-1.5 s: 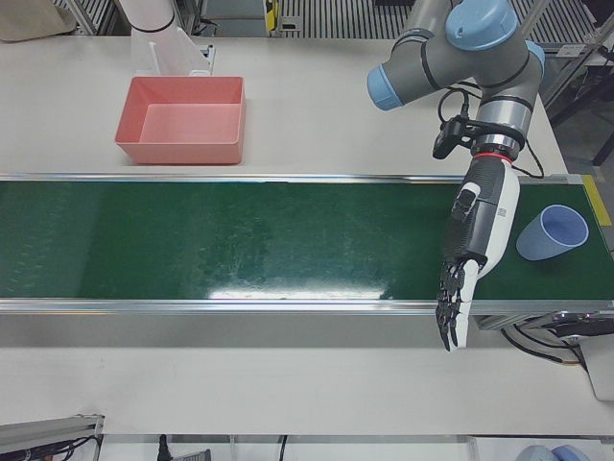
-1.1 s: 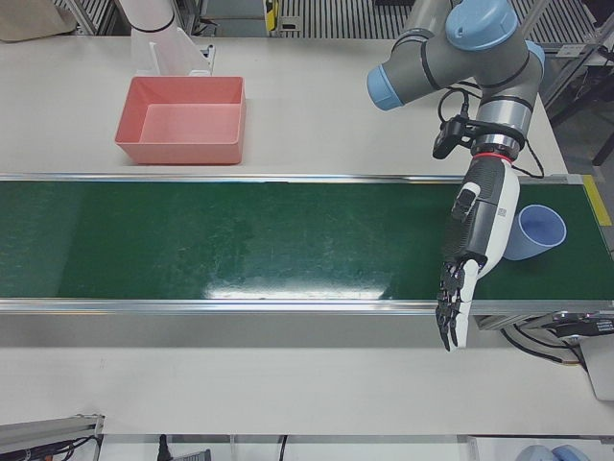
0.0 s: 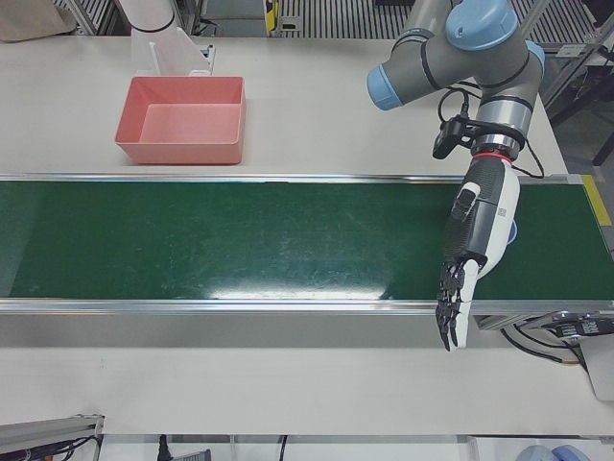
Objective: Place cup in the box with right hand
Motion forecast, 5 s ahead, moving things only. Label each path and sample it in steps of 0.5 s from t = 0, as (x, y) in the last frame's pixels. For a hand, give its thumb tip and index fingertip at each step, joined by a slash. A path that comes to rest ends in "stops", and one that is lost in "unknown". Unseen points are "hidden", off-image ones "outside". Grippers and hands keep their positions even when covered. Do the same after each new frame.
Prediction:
blue plastic cup: (487, 232) (465, 232) (443, 232) (420, 231) (399, 231) (377, 231) (355, 231) (331, 231) (307, 230) (285, 230) (261, 230)

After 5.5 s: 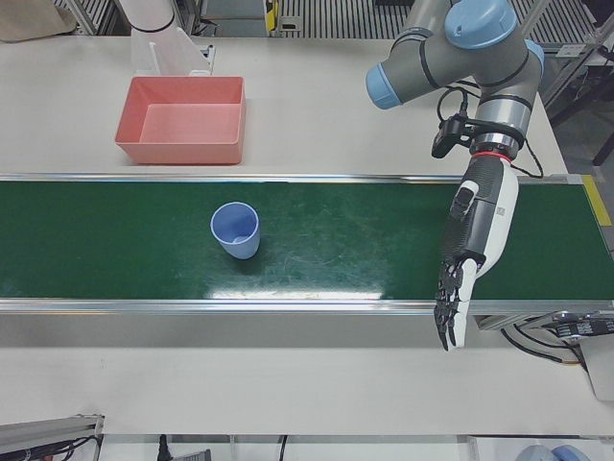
blue plastic cup: (236, 230) (212, 230) (190, 230) (167, 230) (144, 230) (122, 230) (100, 230) (79, 229) (58, 229) (37, 229) (19, 229)

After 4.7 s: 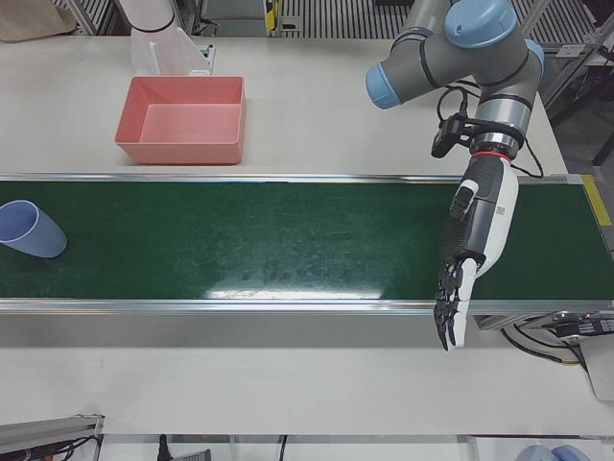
blue plastic cup: (29, 229) (13, 229) (0, 229) hidden hidden hidden hidden hidden hidden hidden hidden

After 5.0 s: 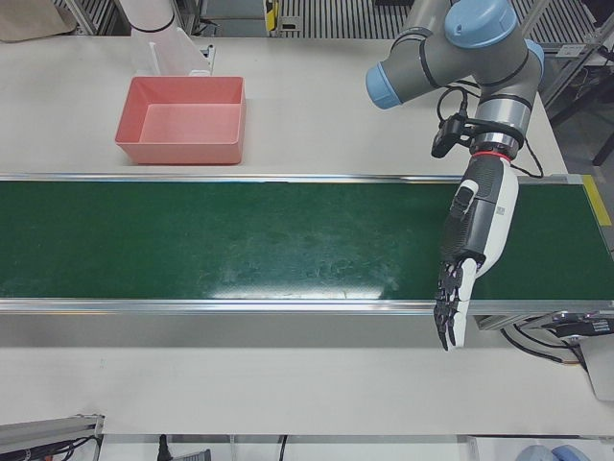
blue plastic cup: hidden hidden hidden hidden hidden (59, 27) (75, 40) (90, 54) (102, 63) (101, 61) (138, 95)
left robot hand: outside outside outside outside outside (59, 12)/(93, 32) (75, 23)/(106, 49) (90, 33)/(119, 65) (101, 40)/(129, 78) (98, 37)/(129, 78) (86, 26)/(128, 80)

